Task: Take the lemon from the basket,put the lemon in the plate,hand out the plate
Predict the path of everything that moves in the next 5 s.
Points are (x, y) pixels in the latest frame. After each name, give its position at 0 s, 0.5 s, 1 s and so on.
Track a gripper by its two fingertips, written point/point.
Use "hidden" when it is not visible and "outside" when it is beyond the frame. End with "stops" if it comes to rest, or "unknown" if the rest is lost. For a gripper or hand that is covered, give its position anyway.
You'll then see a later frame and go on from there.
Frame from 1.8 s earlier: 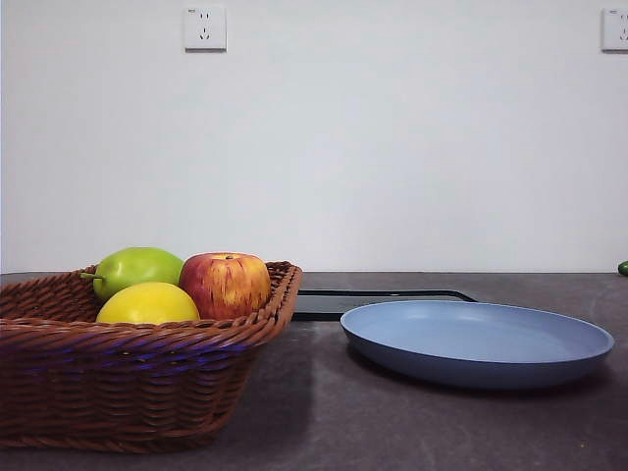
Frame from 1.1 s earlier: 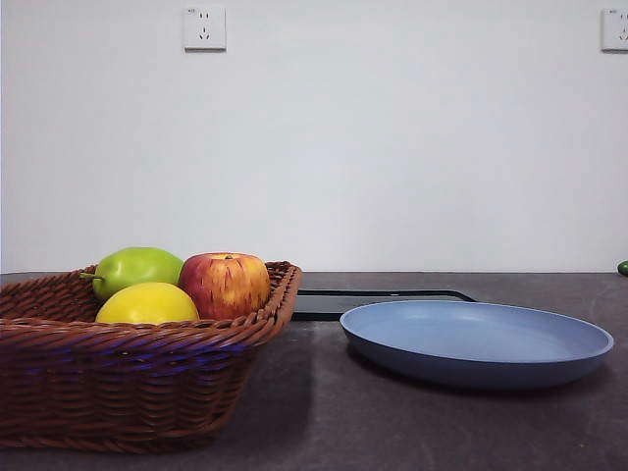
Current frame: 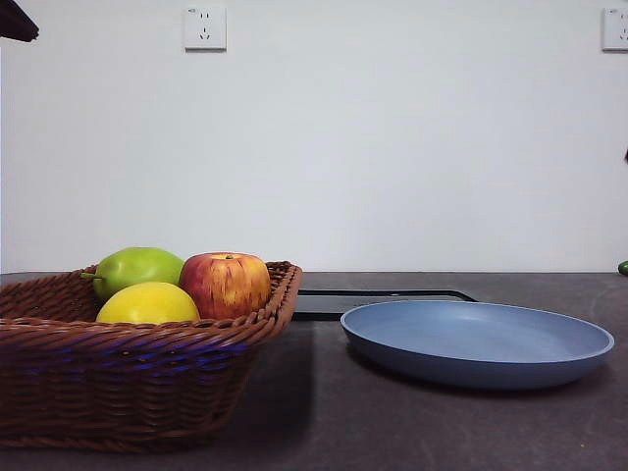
yellow lemon: (148, 320) (148, 320) (148, 320) (148, 320) (148, 320) (154, 320) (156, 320) (141, 321) (156, 247) (232, 8) (325, 65)
blue plate: (477, 343) (477, 344) (483, 346) (462, 228) (466, 143) (473, 132) (478, 133) (478, 133) (469, 138) (427, 163) (382, 216)
left gripper: (38, 29)/(35, 38) (41, 25)/(38, 33) (41, 25)/(38, 34) (55, 19)/(42, 42) (127, 90)/(75, 150) (173, 198)/(105, 241) (202, 298)/(122, 315) (196, 339)/(102, 345) (190, 349)/(109, 349) outside (378, 67)/(288, 81)
right gripper: outside (584, 303)/(615, 318) (581, 337)/(594, 348) (560, 239)/(571, 249) (564, 160)/(574, 171) (571, 150)/(581, 160) (576, 150)/(586, 161) (575, 150)/(585, 161) (568, 153)/(578, 164) (536, 172)/(547, 183) (501, 214)/(513, 225)

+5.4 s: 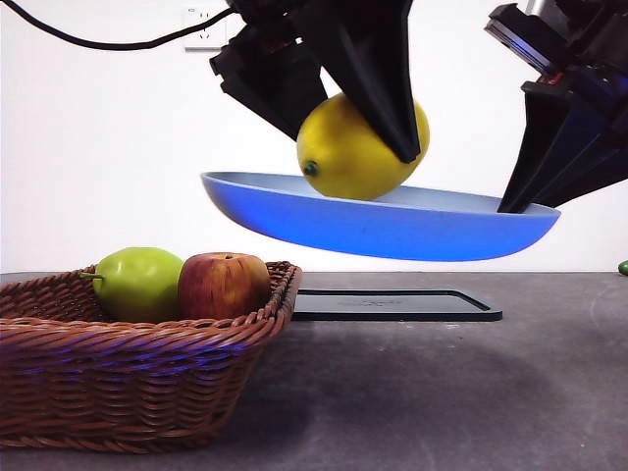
yellow lemon: (363, 146) (353, 165) (364, 186) (388, 172) (407, 156) (398, 212) (379, 277) stops
blue plate: (381, 216) (370, 220) (373, 235) (376, 214) (380, 192) (383, 236) (386, 289) stops
left gripper: (412, 160)/(325, 158) (400, 188)/(318, 175) (408, 195)/(327, 187) outside outside outside outside outside (108, 59)/(101, 66) (50, 73)/(45, 80) outside
right gripper: (500, 213)/(512, 224) (497, 212)/(509, 224) (496, 222)/(509, 232) (495, 202)/(507, 211) (485, 180)/(496, 187) (468, 228)/(476, 233) (456, 284)/(463, 288) (458, 211)/(473, 218) (488, 41)/(493, 44) outside (587, 35)/(591, 44)

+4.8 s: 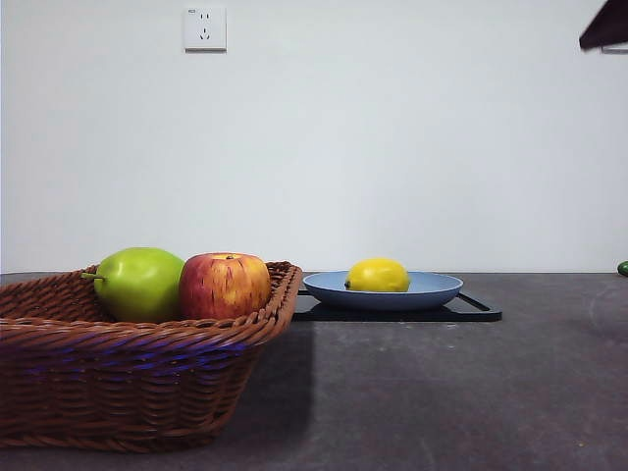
right gripper: (580, 41)/(584, 49) (596, 28)/(599, 38) (599, 28)/(602, 38) (599, 28)/(602, 38) (600, 28)/(603, 38) (600, 28)/(603, 38) (606, 25)/(609, 34) outside outside outside outside

